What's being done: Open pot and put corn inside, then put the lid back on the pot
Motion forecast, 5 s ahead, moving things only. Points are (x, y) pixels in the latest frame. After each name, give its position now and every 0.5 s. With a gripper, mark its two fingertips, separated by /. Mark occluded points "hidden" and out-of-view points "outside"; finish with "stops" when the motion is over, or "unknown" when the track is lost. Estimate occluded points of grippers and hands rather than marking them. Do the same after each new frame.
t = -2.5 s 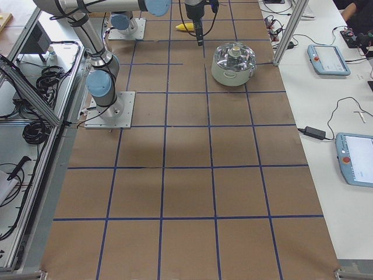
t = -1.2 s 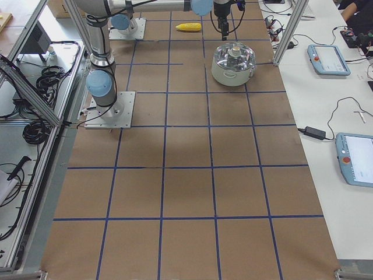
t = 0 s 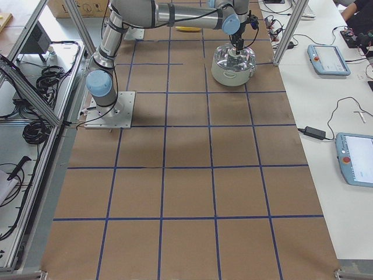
glass pot lid: (234, 56) (234, 56) (234, 56) (234, 56) (234, 56) (235, 54) (234, 40) (230, 29) (221, 23) (212, 18) (200, 29)
robot's left gripper: outside outside outside outside outside outside outside outside/(200, 6) (191, 15)/(191, 22) (190, 24)/(189, 31) (189, 26)/(189, 29)
robot's right gripper: (233, 44)/(237, 54) (234, 46)/(237, 54) (234, 47)/(237, 55) (234, 48)/(237, 55) (235, 48)/(237, 54) (235, 46)/(237, 51) (237, 33)/(239, 38) (230, 19)/(233, 24) (219, 11)/(222, 16) (212, 6)/(215, 12) (202, 17)/(205, 23)

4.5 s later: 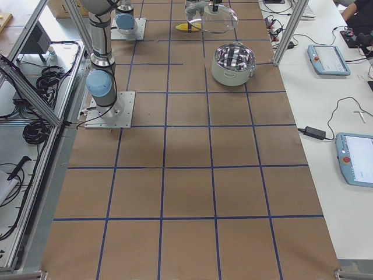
glass pot lid: (212, 17) (200, 30) (190, 39) (187, 42) (186, 44) (187, 46) (187, 46) (187, 46) (187, 46) (188, 46) (201, 48)
yellow corn cob: (189, 27) (192, 23) (200, 19) (217, 17) (227, 23) (232, 33) (233, 43) (233, 53) (233, 63) (231, 66) (231, 66)
robot's left gripper: (190, 24)/(189, 31) (189, 25)/(189, 29) (200, 18)/(200, 20) (216, 15)/(216, 16) (230, 27)/(230, 29) (233, 33)/(233, 35) (235, 40)/(235, 42) (236, 46)/(236, 48) (235, 45)/(236, 51) (236, 33)/(237, 42) (227, 12)/(227, 19)
robot's right gripper: (212, 6)/(214, 12) (201, 19)/(203, 25) (188, 31)/(189, 38) (187, 33)/(188, 39) (188, 35)/(189, 42) (188, 36)/(189, 42) (188, 36)/(189, 42) (188, 36)/(189, 42) (188, 36)/(189, 42) (189, 36)/(191, 42) (200, 37)/(202, 43)

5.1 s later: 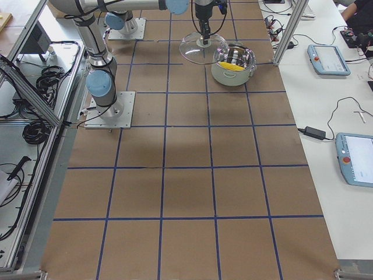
glass pot lid: (203, 48) (217, 49) (224, 50) (227, 52) (230, 54) (232, 55) (233, 54) (234, 54) (237, 52) stops
robot's left gripper: (224, 8)/(224, 15) outside outside outside stops
robot's right gripper: (203, 38)/(205, 44) (216, 39)/(218, 45) (226, 40)/(229, 46) (230, 46)/(232, 51) (231, 48)/(233, 53) (231, 48)/(234, 53) (232, 48)/(235, 53) (234, 45)/(237, 50) (237, 43)/(240, 48) stops

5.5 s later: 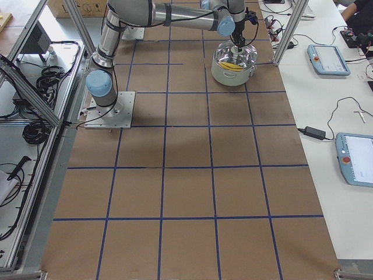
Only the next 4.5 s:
robot's right gripper: (237, 46)/(240, 51) (236, 47)/(239, 52) (235, 48)/(238, 53) (235, 48)/(238, 53) (234, 47)/(238, 53) (234, 44)/(240, 54) (226, 42)/(231, 52) (211, 41)/(215, 52) (212, 31)/(216, 43) (211, 29)/(215, 40)

